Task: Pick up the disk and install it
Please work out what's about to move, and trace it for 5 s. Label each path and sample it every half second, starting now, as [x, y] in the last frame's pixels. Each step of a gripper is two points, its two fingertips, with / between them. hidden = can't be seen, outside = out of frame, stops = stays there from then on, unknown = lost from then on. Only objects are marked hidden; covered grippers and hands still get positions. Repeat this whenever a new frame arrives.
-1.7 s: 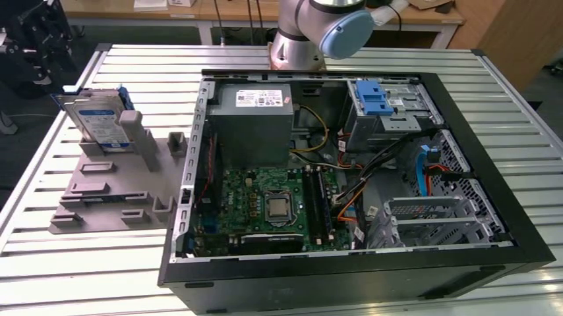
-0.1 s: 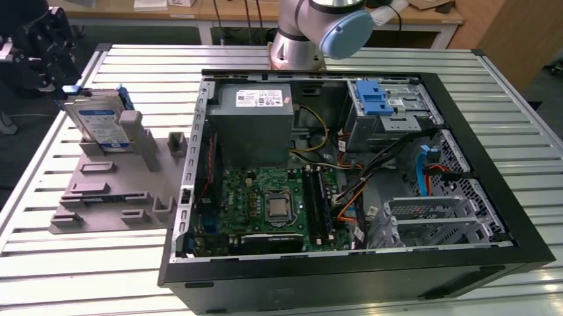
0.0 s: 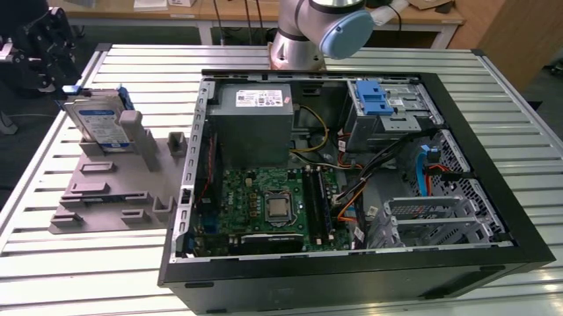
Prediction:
black robot gripper: [58, 100]/[77, 80] [61, 103]/[78, 83] [64, 105]/[80, 86] [67, 107]/[82, 88] [67, 108]/[82, 89] [69, 110]/[83, 91] [71, 111]/[84, 92] stops

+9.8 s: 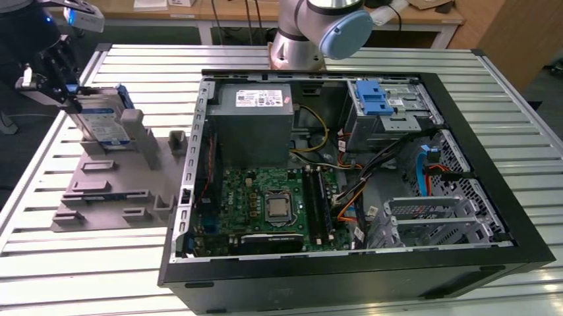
hard disk in blue caddy: [101, 118] [101, 117] [100, 115] [100, 115] [100, 114] [99, 113] [98, 111] [97, 109] stops
black robot gripper: [77, 111]/[82, 100] [76, 109]/[81, 98] [75, 107]/[80, 97] [74, 106]/[79, 96] [73, 105]/[78, 95] [73, 104]/[78, 93] [71, 102]/[77, 92] [71, 101]/[76, 90] [69, 99]/[75, 88] stops

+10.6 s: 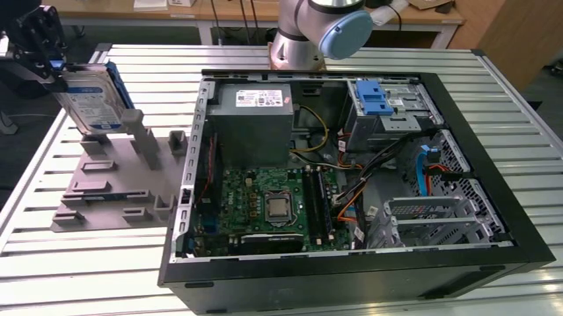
hard disk in blue caddy: [92, 99] [91, 98] [90, 95] [89, 93] [87, 90] [86, 87] [84, 85] [83, 83] [81, 80] [80, 77] [77, 73]
black robot gripper: [62, 89]/[68, 78] [61, 87]/[67, 77] [60, 85]/[65, 74] [58, 82]/[63, 71] [55, 79]/[61, 68] [53, 75]/[59, 65] [51, 72]/[57, 62] [49, 70]/[55, 59] [47, 67]/[53, 57] [44, 64]/[51, 54] [41, 59]/[48, 49]

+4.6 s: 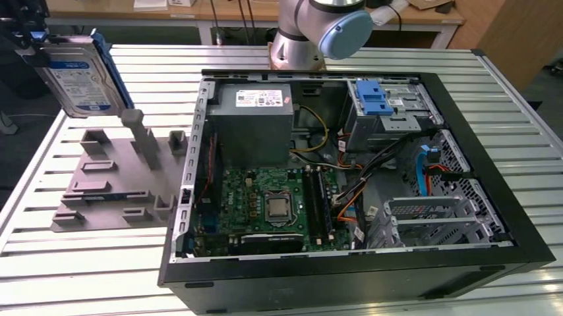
hard disk in blue caddy: [79, 76] [77, 73] [74, 68] [71, 62] [68, 57] [66, 52] [64, 48] [62, 45] [60, 41] [58, 37] [56, 34]
black robot gripper: [44, 63]/[50, 53] [41, 58]/[47, 48] [37, 53]/[44, 42] [33, 47]/[40, 36] [28, 41]/[36, 30] [24, 36]/[32, 26] [21, 32]/[29, 21] [18, 27]/[27, 17] [15, 23]/[24, 13] [12, 18]/[21, 9] [9, 15]/[18, 5]

